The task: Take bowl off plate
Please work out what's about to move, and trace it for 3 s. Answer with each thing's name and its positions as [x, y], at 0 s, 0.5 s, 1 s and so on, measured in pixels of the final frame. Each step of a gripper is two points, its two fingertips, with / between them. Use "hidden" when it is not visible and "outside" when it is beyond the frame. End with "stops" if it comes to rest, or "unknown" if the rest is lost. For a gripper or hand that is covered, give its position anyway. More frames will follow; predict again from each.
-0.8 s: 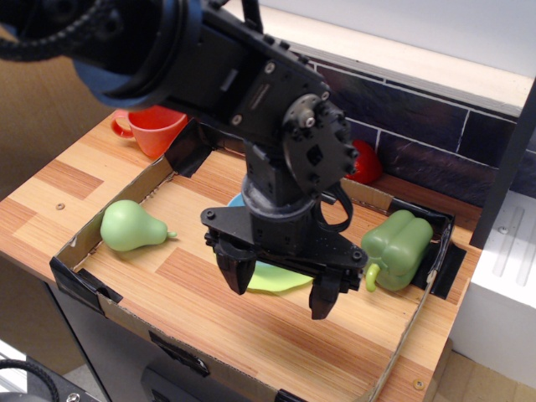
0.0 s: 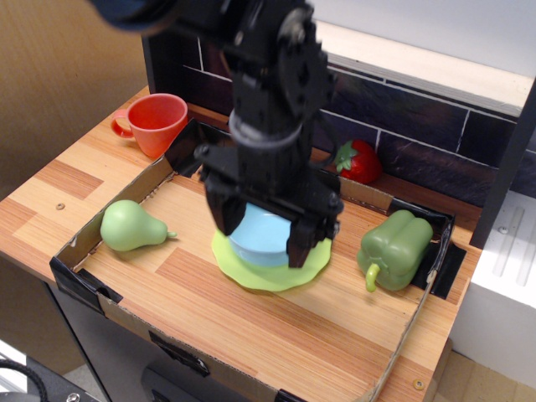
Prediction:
light blue bowl: [265, 228] [265, 228] [265, 228] [261, 230] [263, 265] [267, 308] [269, 334]
black robot gripper: [227, 234]/[296, 267] [252, 228]/[310, 265] [269, 243]/[308, 276] [280, 252]/[299, 271] [292, 285]/[307, 302] [305, 326]/[321, 344] [313, 350]/[329, 369]

